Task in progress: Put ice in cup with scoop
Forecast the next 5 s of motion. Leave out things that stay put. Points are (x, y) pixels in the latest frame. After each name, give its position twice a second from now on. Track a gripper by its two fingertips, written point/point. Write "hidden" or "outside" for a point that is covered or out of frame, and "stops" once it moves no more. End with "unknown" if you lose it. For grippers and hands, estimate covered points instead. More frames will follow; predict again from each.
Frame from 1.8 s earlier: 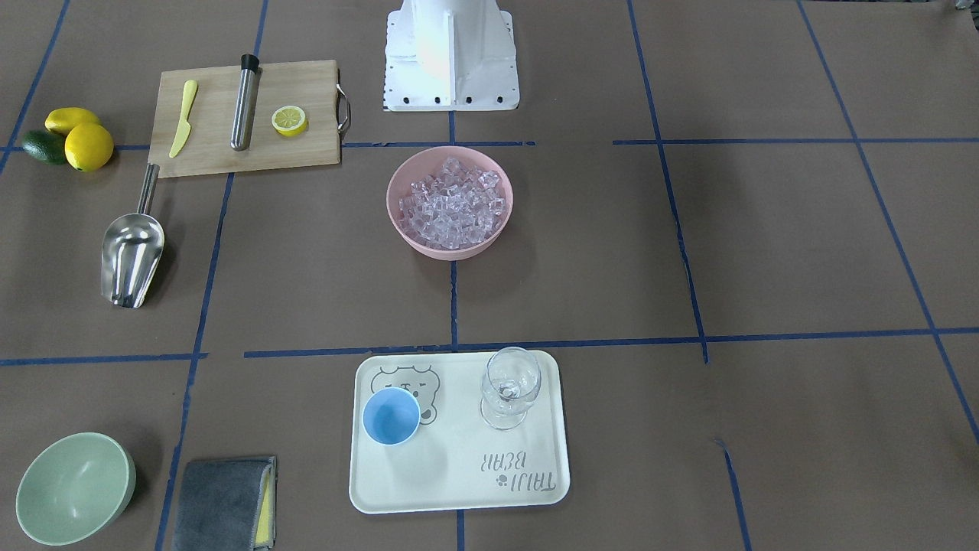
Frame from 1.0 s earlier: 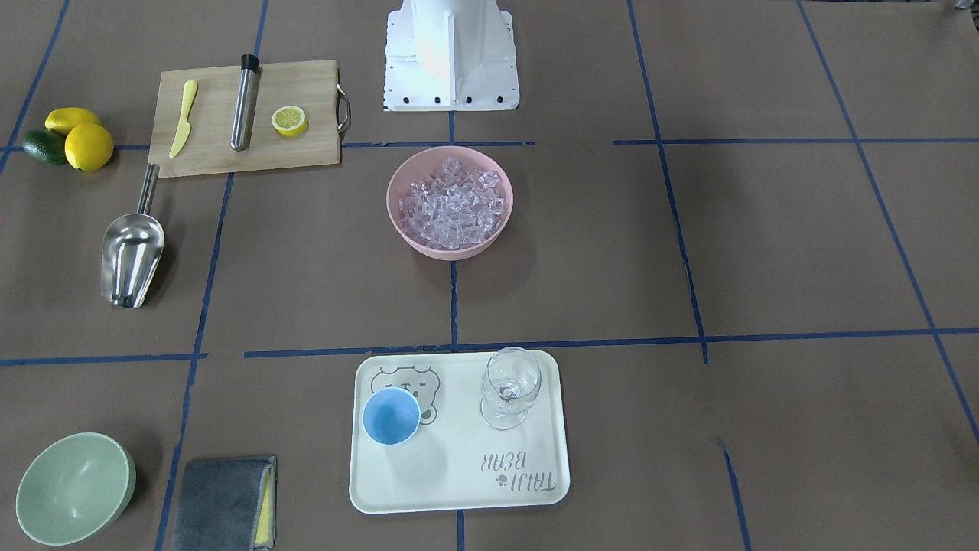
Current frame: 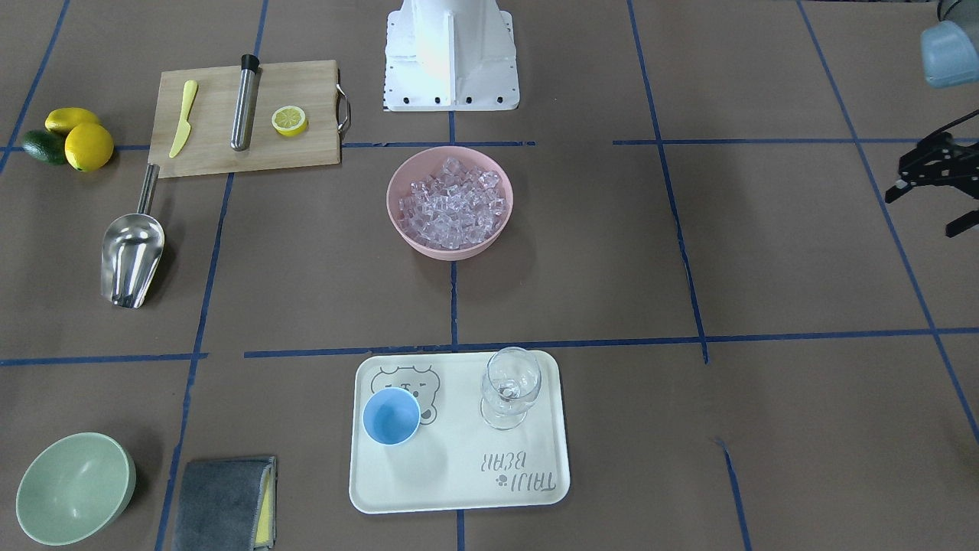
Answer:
robot's left gripper: (942, 223)/(887, 194) (779, 234)/(744, 187) (641, 242)/(625, 194) (555, 233)/(548, 187) (527, 226)/(522, 181) stops
robot's right gripper: outside outside outside (4, 188)/outside (63, 182)/(7, 198) (122, 187)/(68, 198) (165, 191)/(112, 195) (176, 195)/(125, 195) (179, 200)/(129, 199) (166, 204)/(148, 204) (169, 196)/(156, 196)

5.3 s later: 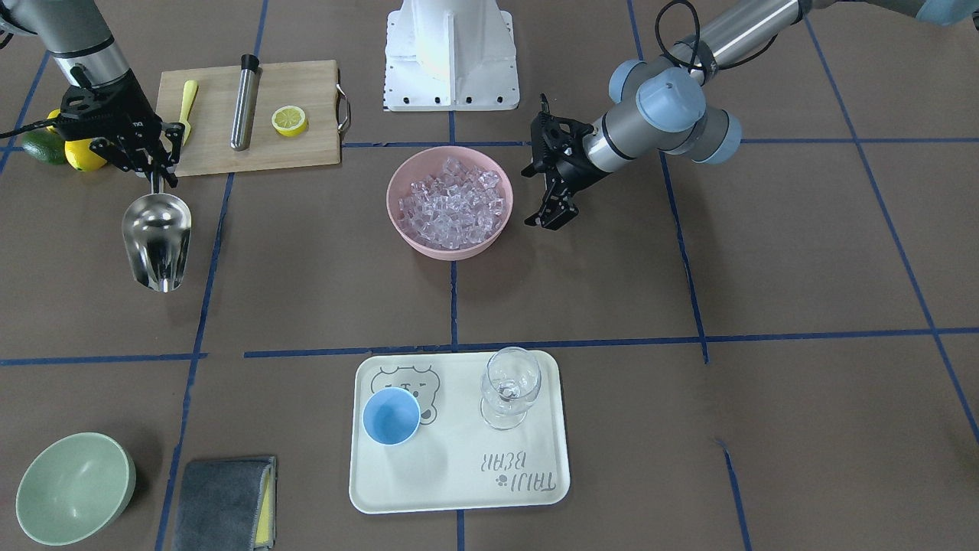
metal ice scoop: (156, 233) (225, 214) (295, 196) (342, 178) (367, 161) (385, 148) (385, 146) (384, 144) (387, 148) (391, 153) (400, 161)
robot's left gripper: (526, 225)/(521, 180) (528, 226)/(523, 181) (532, 228)/(527, 183) (534, 229)/(528, 184) (536, 230)/(530, 186) (542, 233)/(535, 189) (538, 232)/(531, 188) (534, 233)/(528, 189) (524, 241)/(518, 197) stops
robot's right gripper: (173, 187)/(160, 188) (221, 171)/(209, 176) (280, 159)/(269, 165) (333, 134)/(322, 141) (344, 110)/(333, 117) (342, 101)/(333, 108) (340, 97)/(333, 105) (340, 100)/(334, 109) (342, 103)/(336, 112) (344, 110)/(338, 119) (353, 124)/(347, 132)

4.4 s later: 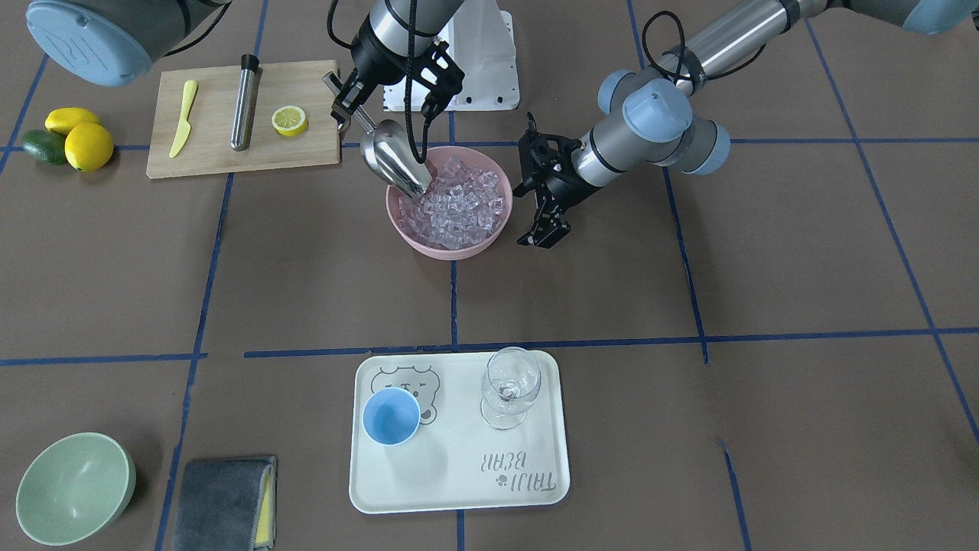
metal ice scoop: (390, 152) (399, 159) (408, 167) (413, 174) (414, 180) stops
robot's right gripper: (343, 109)/(337, 117) (352, 122)/(346, 131) (361, 133)/(356, 142) (366, 146)/(361, 155) (361, 156)/(356, 165) (360, 163)/(355, 172) stops

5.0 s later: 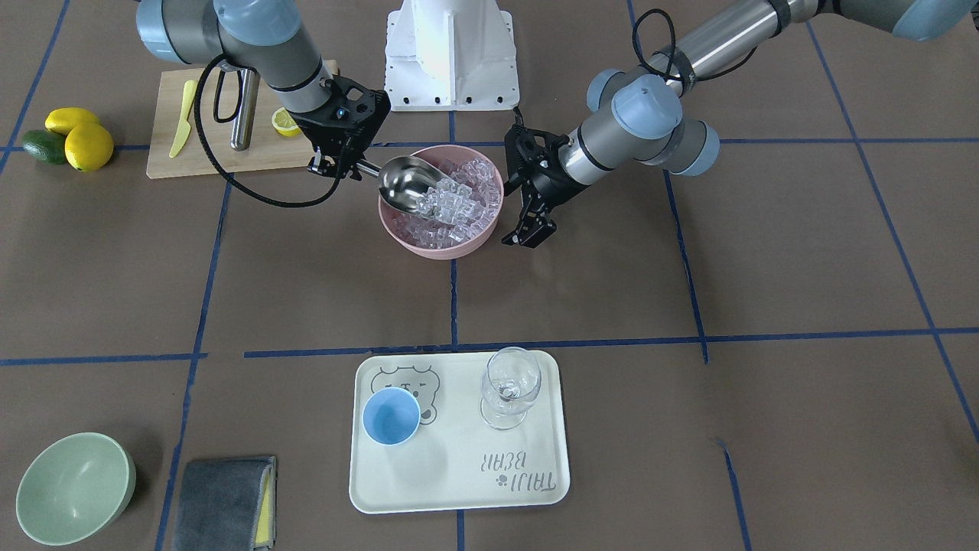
metal ice scoop: (416, 187) (412, 180) (409, 173) (395, 178) (372, 193) (357, 224) (343, 258) (340, 309) (336, 331) (338, 340) (339, 346)
portion of clear ice cubes: (448, 202) (439, 195) (430, 187) (413, 193) (389, 211) (371, 242) (354, 275) (349, 328) (346, 351) (349, 359) (352, 367)
robot's left gripper: (504, 245)/(498, 200) (504, 245)/(498, 200) (505, 246)/(499, 200) (507, 248)/(501, 202) (518, 250)/(510, 205) (554, 245)/(543, 200) (583, 239)/(571, 194) stops
robot's right gripper: (363, 167)/(358, 177) (365, 165)/(359, 175) (361, 156)/(355, 166) (358, 147)/(351, 157) (340, 160)/(330, 170) (314, 182)/(303, 191) (317, 216)/(304, 223) (321, 252)/(307, 259) (318, 260)/(304, 267) (310, 274)/(297, 282) (300, 278)/(286, 287)

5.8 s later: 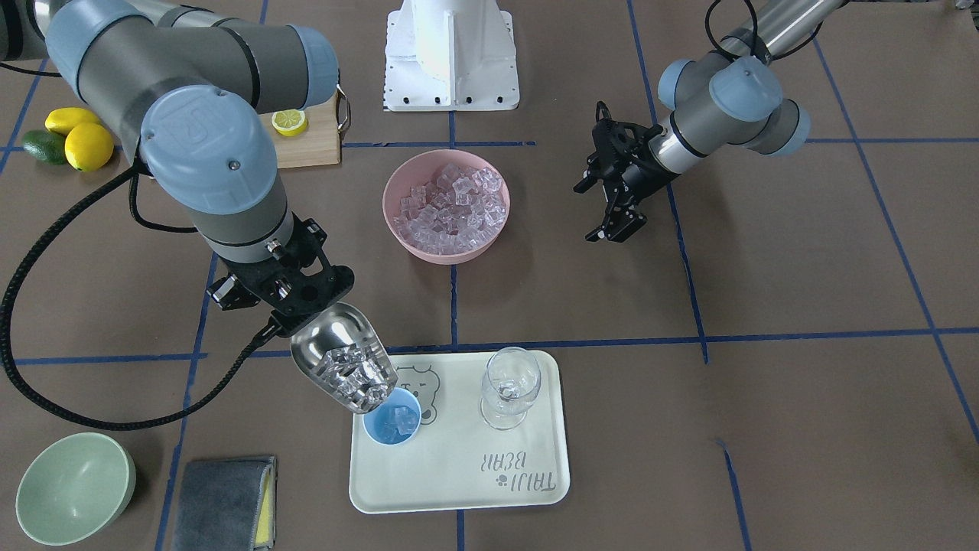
metal ice scoop: (338, 352) (334, 353) (331, 354) (286, 342) (201, 317) (118, 292) (133, 278) (149, 263) (161, 252) stops
portion of clear ice cubes: (356, 378) (372, 394) (388, 410) (396, 418) stops
robot's right gripper: (291, 282)/(278, 292) (292, 286)/(278, 296) (289, 288)/(276, 298) (259, 265)/(244, 274) (212, 233)/(196, 237) (151, 230)/(136, 231) (154, 215)/(141, 216) (178, 206)/(166, 206) (186, 203)/(174, 203) (187, 203)/(175, 203) (198, 202)/(161, 201)

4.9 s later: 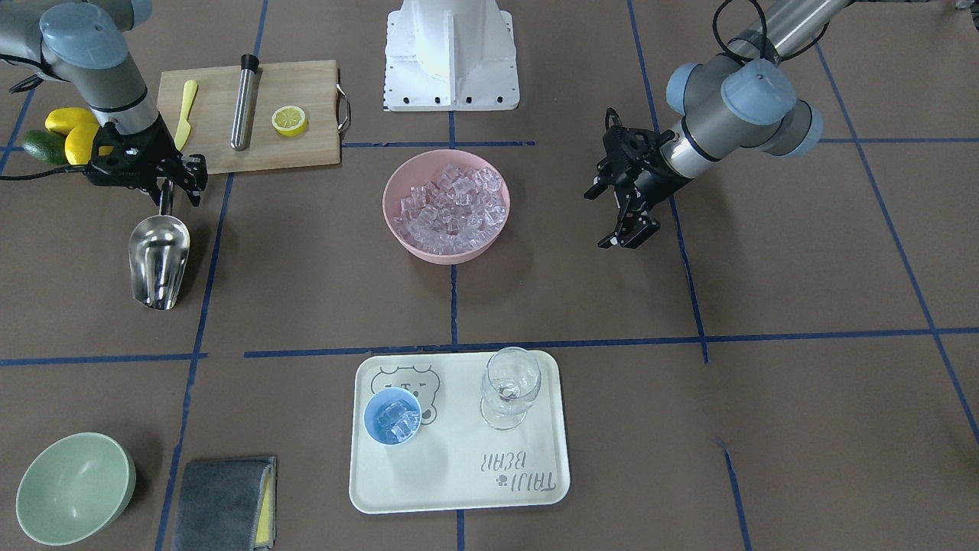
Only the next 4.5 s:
robot's left gripper: (600, 246)/(586, 202) (605, 248)/(590, 204) (674, 263)/(650, 220) (846, 271)/(809, 232) (973, 282)/(916, 243) outside/(968, 249) outside/(972, 247) outside outside outside
robot's right gripper: (193, 203)/(167, 203) (205, 198)/(152, 197) (184, 188)/(129, 189) (118, 193)/(59, 199) (31, 201)/outside (16, 202)/outside (11, 204)/outside outside outside outside

